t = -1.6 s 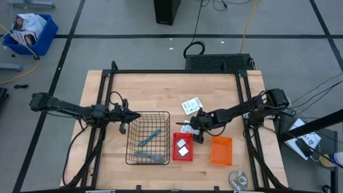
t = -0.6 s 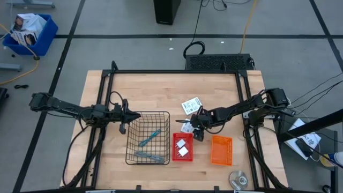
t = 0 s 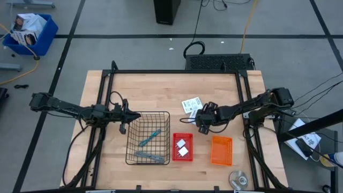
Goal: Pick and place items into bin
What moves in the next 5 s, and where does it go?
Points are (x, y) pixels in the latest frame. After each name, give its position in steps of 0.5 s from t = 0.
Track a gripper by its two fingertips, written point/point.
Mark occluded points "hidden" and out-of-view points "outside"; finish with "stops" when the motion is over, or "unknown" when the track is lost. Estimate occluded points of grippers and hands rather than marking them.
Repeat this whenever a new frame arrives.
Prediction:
white printed packet: (196, 116) (197, 115) (198, 115) (199, 114) (200, 115) (200, 116) (200, 120) (200, 124) (199, 126) stops
orange plastic tray: (221, 151) (221, 151) (221, 151) (221, 151) (221, 151) (221, 151) (223, 153) (225, 155) (226, 157) stops
robot's right gripper: (209, 119)/(211, 113) (210, 119)/(211, 112) (210, 117)/(211, 110) (208, 116)/(208, 109) (206, 114)/(206, 108) (205, 116)/(205, 111) (204, 121)/(203, 116) (202, 125)/(201, 120) (202, 126)/(201, 124) (202, 126)/(201, 125) (201, 129)/(201, 128)

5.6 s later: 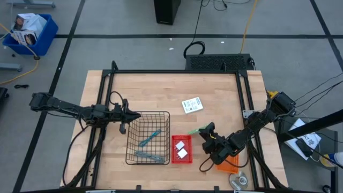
white printed packet: (198, 130) (195, 127) (193, 125) (191, 123) (189, 123) stops
robot's left gripper: (141, 115)/(141, 116) (141, 115)/(141, 116) (141, 115)/(141, 116) (141, 115)/(141, 116) (141, 115)/(141, 116) (141, 115)/(141, 116) (141, 115)/(141, 116) (141, 115)/(141, 116) (141, 115)/(141, 116) (139, 109)/(139, 109) (138, 107)/(138, 107)
robot's right gripper: (200, 132)/(199, 129) (200, 129)/(200, 123) (201, 130)/(200, 125) (201, 124)/(200, 119) (198, 120)/(198, 118) (196, 117)/(196, 116) (196, 116)/(196, 110) (191, 108)/(194, 97) (190, 124)/(192, 115) (190, 124)/(192, 115) (191, 121)/(193, 112)

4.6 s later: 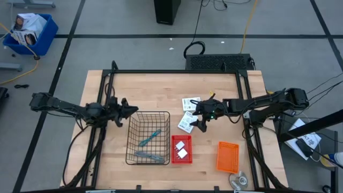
robot's left gripper: (139, 108)/(138, 109) (138, 104)/(138, 105) (138, 98)/(138, 98) (152, 85)/(152, 85) (170, 83)/(170, 83) (180, 96)/(180, 96) (182, 100)/(182, 100) (182, 106)/(182, 106) (179, 106)/(179, 106) stops
robot's right gripper: (190, 123)/(192, 114) (192, 120)/(195, 111) (194, 113)/(199, 105) (197, 107)/(203, 100) (199, 101)/(206, 96) (197, 104)/(204, 100) (193, 106)/(200, 103) (191, 105)/(198, 102) stops

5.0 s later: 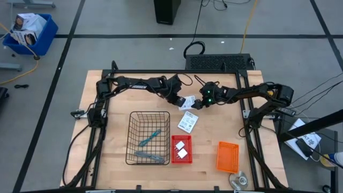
robot's right gripper: (191, 106)/(197, 104) (191, 106)/(197, 104) (191, 107)/(197, 105) (191, 108)/(196, 106) (188, 107)/(193, 105) (188, 109)/(192, 106) (181, 106)/(183, 103) (182, 105)/(183, 101) (182, 103)/(183, 98) (181, 101)/(182, 97) (184, 112)/(185, 110)

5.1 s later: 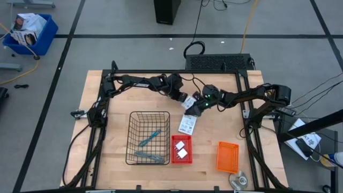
white printed packet: (191, 104) (191, 105) (192, 106) (191, 105) (190, 103) (186, 103) (179, 107) (179, 108) (177, 108) (177, 108) (173, 107)
robot's left gripper: (184, 100)/(185, 101) (184, 101)/(184, 101) (188, 102)/(188, 102) (184, 101)/(184, 101) (183, 104)/(183, 104) (183, 101)/(183, 101) (175, 102)/(175, 102) (169, 103)/(169, 103) (167, 105)/(167, 105) (170, 106)/(170, 106) (162, 104)/(162, 104)
robot's right gripper: (185, 113)/(186, 111) (194, 111)/(196, 109) (201, 110)/(205, 108) (197, 113)/(201, 111) (192, 110)/(196, 108) (190, 109)/(192, 107) (190, 101)/(192, 99) (191, 105)/(194, 104) (187, 108)/(189, 107) (184, 107)/(185, 106) (181, 111)/(182, 109)

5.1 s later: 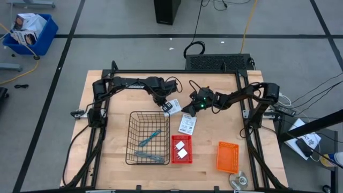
white printed packet: (171, 107) (172, 107) (173, 108) (183, 105) stops
robot's left gripper: (161, 104)/(161, 104) (161, 107)/(162, 107) (168, 108)/(168, 109) (180, 104)/(180, 104) (172, 105)/(172, 105) (174, 106)/(175, 106) (175, 109)/(175, 109) (175, 108)/(175, 108) (173, 109)/(174, 109) (179, 106)/(180, 106) (182, 105)/(183, 106)
robot's right gripper: (181, 110)/(182, 108) (183, 109)/(184, 108) (183, 108)/(184, 107) (187, 107)/(189, 105) (195, 101)/(198, 99) (191, 102)/(195, 100) (186, 103)/(190, 102) (186, 104)/(189, 102) (184, 101)/(185, 99) (183, 103)/(184, 101) (182, 104)/(183, 101)

